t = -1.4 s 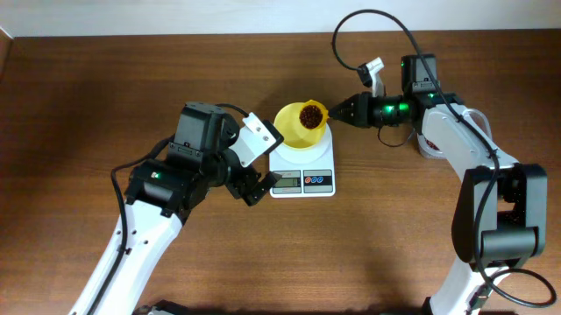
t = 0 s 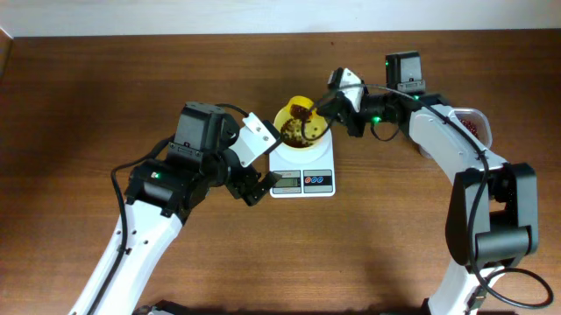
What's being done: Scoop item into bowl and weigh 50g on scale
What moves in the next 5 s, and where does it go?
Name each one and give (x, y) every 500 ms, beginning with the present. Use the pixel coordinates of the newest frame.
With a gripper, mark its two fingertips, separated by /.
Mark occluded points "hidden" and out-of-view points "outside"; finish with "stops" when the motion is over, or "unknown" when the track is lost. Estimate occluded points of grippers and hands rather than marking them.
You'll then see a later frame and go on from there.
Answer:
yellow measuring scoop: (308, 108) (332, 93) (357, 78) (381, 63) (428, 76) (431, 88) (429, 108) (489, 121) (462, 131) (447, 135) (452, 136)
robot's right gripper: (319, 110)/(319, 110) (318, 111)/(318, 111) (318, 110)/(318, 110) (390, 65)/(390, 65) (448, 85)/(448, 85) (441, 87)/(441, 87) (440, 107)/(440, 107) (494, 119)/(494, 120) (461, 135)/(461, 135) (442, 133)/(442, 133) (455, 136)/(455, 136)

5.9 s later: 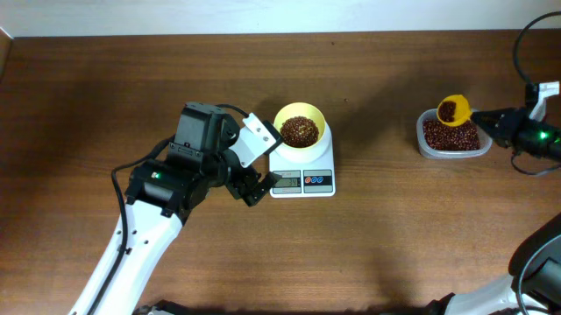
yellow measuring scoop: (460, 112) (394, 89) (338, 92) (317, 95) stops
robot's right gripper: (473, 117)/(473, 117) (409, 92)/(409, 92) (351, 93)/(351, 93) (330, 96)/(330, 96) (320, 100)/(320, 99) (321, 100)/(321, 100) stops

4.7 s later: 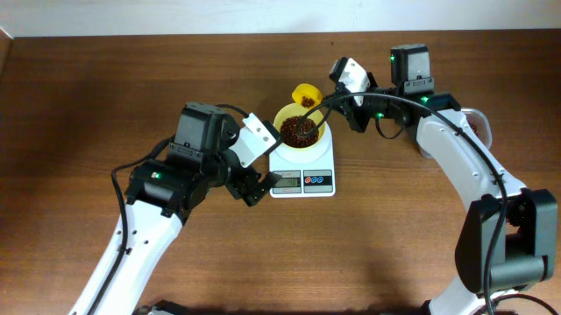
yellow measuring scoop: (314, 97) (314, 97) (315, 96) (315, 95) (315, 97) (316, 98) (317, 99) (317, 99) (313, 102) (345, 65) (399, 66)
robot's right gripper: (324, 101)/(324, 101) (325, 101)/(325, 100) (325, 100)/(325, 100) (325, 100)/(325, 100) (325, 100)/(325, 100) (325, 102)/(325, 102) (327, 103)/(327, 102) (327, 102)/(327, 102) (325, 103)/(325, 102) (332, 63)/(332, 63) (409, 64)/(409, 64)

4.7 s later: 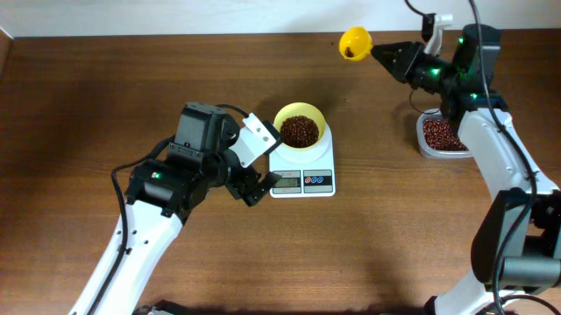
yellow measuring scoop: (361, 45) (425, 80) (463, 118) (469, 126) (468, 126) (466, 126) (462, 122) (453, 126) (453, 133) (450, 142) (447, 144)
robot's right gripper: (373, 50)/(373, 50) (435, 84)/(435, 84) (476, 123)/(476, 123) (476, 122)/(476, 122) (482, 121)/(482, 121) (474, 119)/(474, 119) (468, 119)/(468, 119) (461, 122)/(461, 122) (459, 118)/(463, 131) (455, 115)/(463, 142) (444, 116)/(461, 154)

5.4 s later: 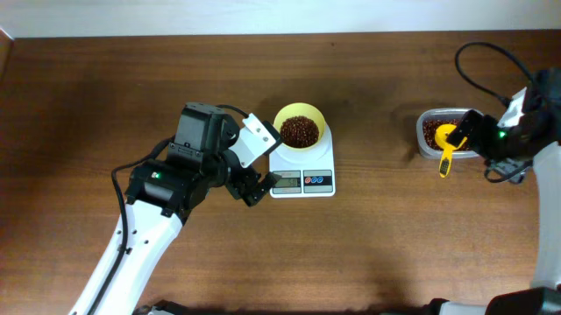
robot's left gripper: (249, 141)/(278, 177) (249, 141)/(278, 177) (249, 141)/(278, 177) (249, 141)/(278, 177) (249, 141)/(278, 177) (249, 141)/(278, 177) (260, 146)/(286, 180) (260, 174)/(301, 179) (262, 187)/(304, 186) (262, 187)/(303, 185) (261, 180)/(303, 183)
robot's right gripper: (450, 139)/(490, 165) (459, 150)/(509, 155) stops

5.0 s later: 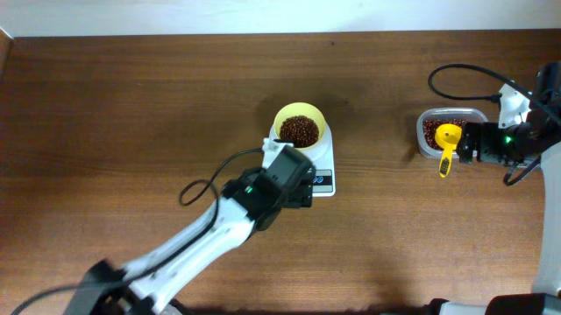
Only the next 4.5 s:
robot's left gripper: (261, 180)/(303, 183) (186, 175)/(229, 177) (153, 182)/(201, 184) (165, 189)/(211, 194) stops
robot's right gripper: (459, 149)/(509, 155) (459, 149)/(510, 154) (459, 148)/(510, 154) (459, 148)/(510, 154) (459, 148)/(510, 154) (459, 148)/(510, 154) (460, 145)/(511, 150) (451, 136)/(503, 137) (424, 171)/(474, 170) (419, 187)/(467, 190)

